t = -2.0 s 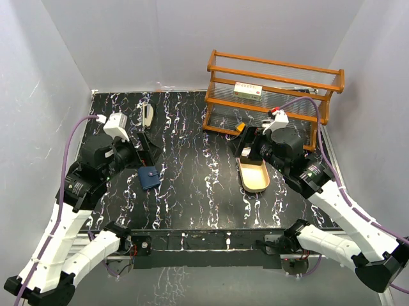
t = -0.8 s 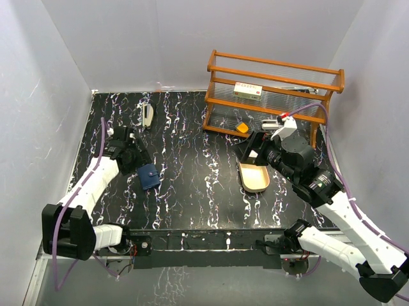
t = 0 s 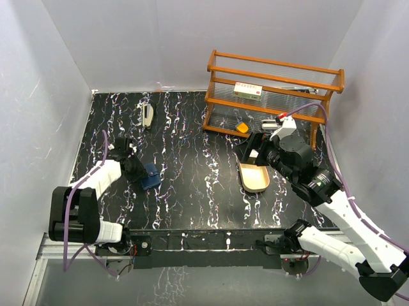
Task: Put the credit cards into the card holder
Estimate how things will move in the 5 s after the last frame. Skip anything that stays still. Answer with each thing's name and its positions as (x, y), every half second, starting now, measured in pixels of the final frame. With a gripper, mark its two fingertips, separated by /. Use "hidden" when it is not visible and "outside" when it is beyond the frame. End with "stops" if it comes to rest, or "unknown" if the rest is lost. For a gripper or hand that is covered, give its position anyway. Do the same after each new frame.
blue card holder: (150, 177) (167, 173) (189, 179) (187, 180) (187, 180) (187, 180) (188, 179) (189, 178) (190, 180) (189, 184) (185, 184)
robot's left gripper: (142, 179)/(147, 176) (160, 177)/(164, 174) (182, 182)/(186, 180) (156, 158)/(172, 153) (130, 163)/(153, 158) (121, 166)/(143, 159) (120, 166)/(143, 159) (120, 166)/(142, 159) (145, 176)/(160, 170) (173, 187)/(180, 182) (180, 183)/(182, 181)
robot's right gripper: (234, 146)/(255, 147) (229, 149)/(250, 149) (226, 155)/(240, 155) (211, 171)/(220, 171) (193, 174)/(201, 174) (185, 178)/(192, 177) (189, 179)/(195, 178) (192, 177)/(194, 177) (198, 181)/(199, 180) (195, 185)/(197, 185) (188, 185)/(189, 184)

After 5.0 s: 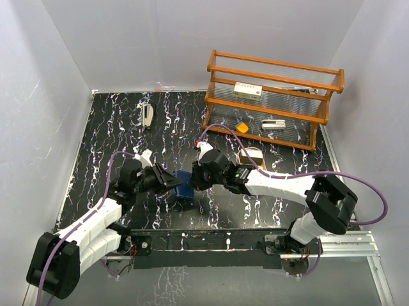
blue card holder: (185, 184) (184, 186) (184, 188) (188, 194) (191, 195) (188, 198) (188, 197) (188, 197) (186, 197) (185, 197) (190, 196)
robot's left gripper: (180, 182)/(182, 181) (180, 183)/(181, 183) (179, 185)/(180, 185) (177, 191)/(182, 187) (171, 185)/(181, 179) (166, 184)/(178, 178) (172, 192)/(181, 186) (175, 192)/(184, 186) (175, 193)/(184, 187) (175, 195)/(181, 191) (178, 194)/(179, 193)
robot's right gripper: (188, 185)/(189, 185) (189, 185)/(190, 185) (196, 184)/(197, 183) (199, 187)/(200, 187) (200, 188)/(201, 187) (193, 185)/(194, 185) (206, 186)/(207, 186) (195, 187)/(196, 187) (189, 186)/(190, 186) (193, 189)/(194, 189) (198, 190)/(199, 190)

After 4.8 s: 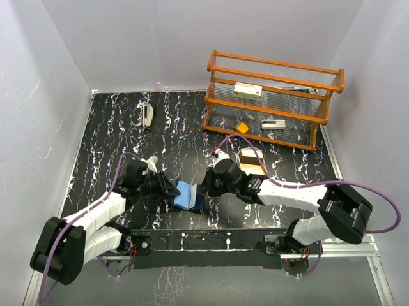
robot's right gripper: (197, 191)/(198, 191) (200, 188)/(207, 188) (188, 185)/(197, 185) (184, 190)/(195, 190) (184, 187)/(195, 187) (184, 187)/(195, 188) (185, 188)/(196, 189) (183, 186)/(194, 187) (183, 189)/(195, 189) (187, 189)/(198, 190) (189, 189)/(199, 189)

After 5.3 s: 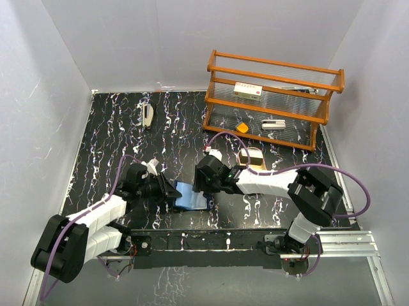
robot's left gripper: (179, 196)/(181, 194) (181, 187)/(182, 186) (180, 189)/(181, 189) (175, 192)/(180, 190) (175, 193)/(177, 192) (171, 194)/(174, 193) (176, 191)/(177, 191) stops
robot's right gripper: (194, 188)/(204, 189) (207, 184)/(218, 183) (213, 166)/(225, 162) (208, 171)/(216, 166) (185, 186)/(190, 184) (197, 193)/(201, 191) (201, 191)/(207, 188) (214, 165)/(223, 158) (244, 153)/(253, 143) (248, 161)/(255, 147) (250, 159)/(257, 146)

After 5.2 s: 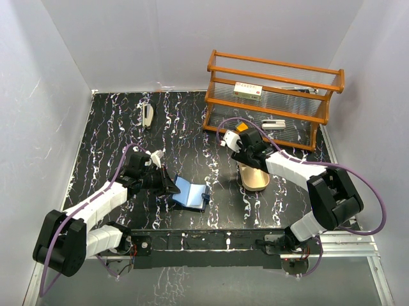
beige oval tray: (253, 168) (253, 167) (253, 167) (253, 167) (253, 167) (253, 167) (253, 165) (253, 164) (253, 161) stops

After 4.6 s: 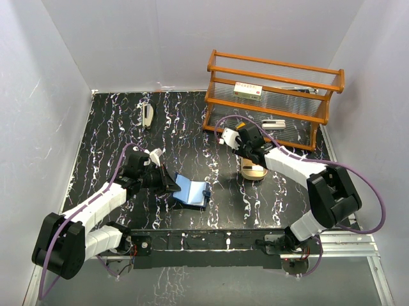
grey card with black stripe: hidden hidden hidden hidden hidden hidden hidden hidden hidden (201, 170) (200, 187)
robot's left gripper: (179, 189)/(180, 188) (179, 189)/(180, 189) (179, 190)/(180, 189) (179, 190)/(180, 189) (179, 190)/(180, 189) (179, 190)/(180, 189) (179, 190)/(180, 189) (181, 187)/(182, 186) (182, 186)/(183, 185) (180, 191)/(181, 190) (173, 196)/(178, 193)
robot's right gripper: (252, 152)/(256, 144) (252, 149)/(255, 142) (253, 146)/(255, 141) (254, 145)/(255, 142) (254, 145)/(256, 142) (255, 145)/(256, 143) (256, 144)/(256, 142) (250, 137)/(251, 136) (226, 142)/(227, 141) (202, 168)/(204, 168) (202, 184)/(203, 184)

